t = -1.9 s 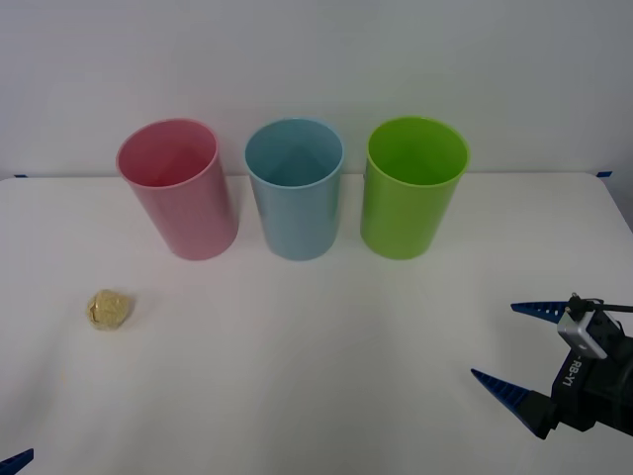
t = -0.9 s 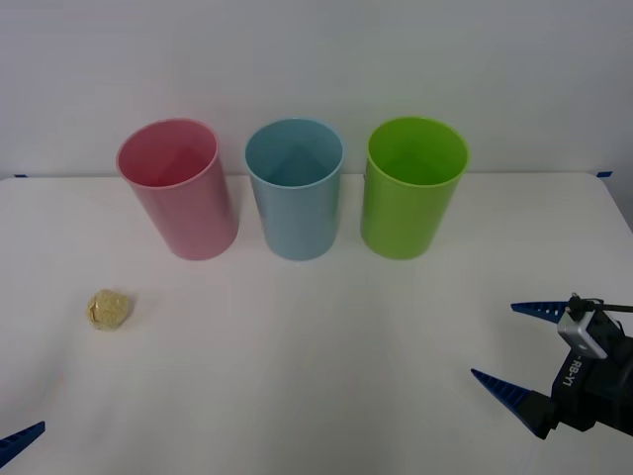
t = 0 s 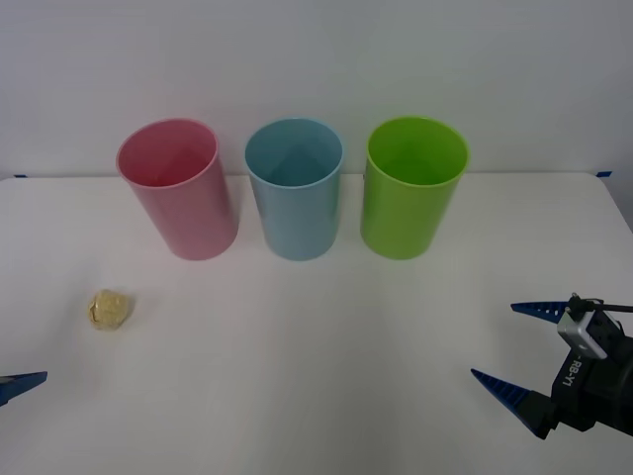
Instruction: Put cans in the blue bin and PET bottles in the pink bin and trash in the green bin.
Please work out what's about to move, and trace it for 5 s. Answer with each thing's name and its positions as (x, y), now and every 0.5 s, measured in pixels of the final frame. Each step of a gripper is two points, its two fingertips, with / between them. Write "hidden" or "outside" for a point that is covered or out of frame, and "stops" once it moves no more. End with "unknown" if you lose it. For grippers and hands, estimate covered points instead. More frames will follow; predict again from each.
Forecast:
robot's left gripper: (39, 381)/outside (60, 346)/outside (75, 334)/(17, 322) (111, 320)/(57, 310) (125, 321)/(73, 313) (131, 316)/(79, 309) (139, 316)/(88, 309) (141, 318)/(90, 310) (139, 315)/(102, 310) (127, 314)/(122, 313) (137, 302)/(132, 300)

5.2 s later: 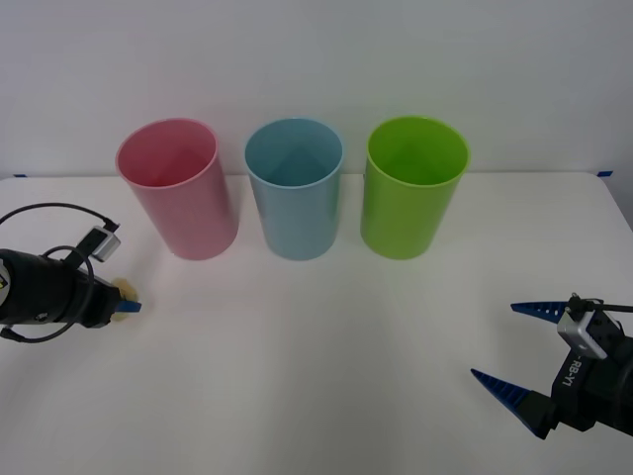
crumpled yellow paper ball: (119, 300) (110, 304) (108, 303) (111, 275) (118, 230) (157, 156) (221, 82) (284, 67) (344, 71) (392, 81) (411, 97)
robot's left gripper: (134, 303)/(130, 300) (122, 316)/(118, 313) (124, 320)/(121, 317) (143, 277)/(140, 272) (149, 230)/(147, 225) (173, 149)/(170, 144) (250, 58)/(246, 56) (315, 61)/(311, 59) (373, 66)/(369, 65) (419, 76)/(414, 75) (437, 102)/(431, 101)

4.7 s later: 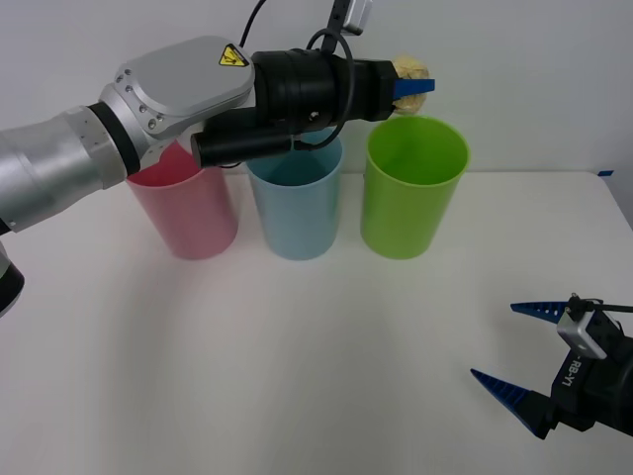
crumpled yellow paper ball: (407, 85) (413, 102) (412, 111) (407, 143) (408, 188) hidden hidden hidden hidden hidden hidden
robot's left gripper: (429, 83)/(424, 83) (438, 107)/(433, 106) (428, 112)/(423, 111) (434, 105)/(396, 97) (438, 100)/(385, 89) (452, 72)/(396, 58) (450, 12)/(391, 2) (404, 4)/outside (298, 89)/(263, 45) (197, 190)/(167, 132) (149, 267)/(118, 210)

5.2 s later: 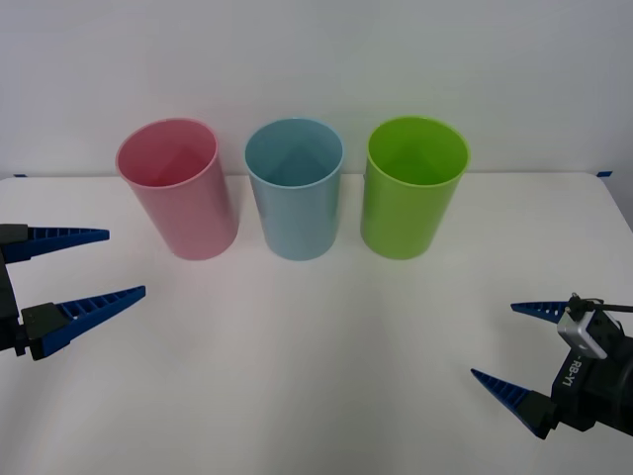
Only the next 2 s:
robot's left gripper: (138, 295)/(105, 242) (124, 352)/(88, 307) (119, 376)/(80, 338) stops

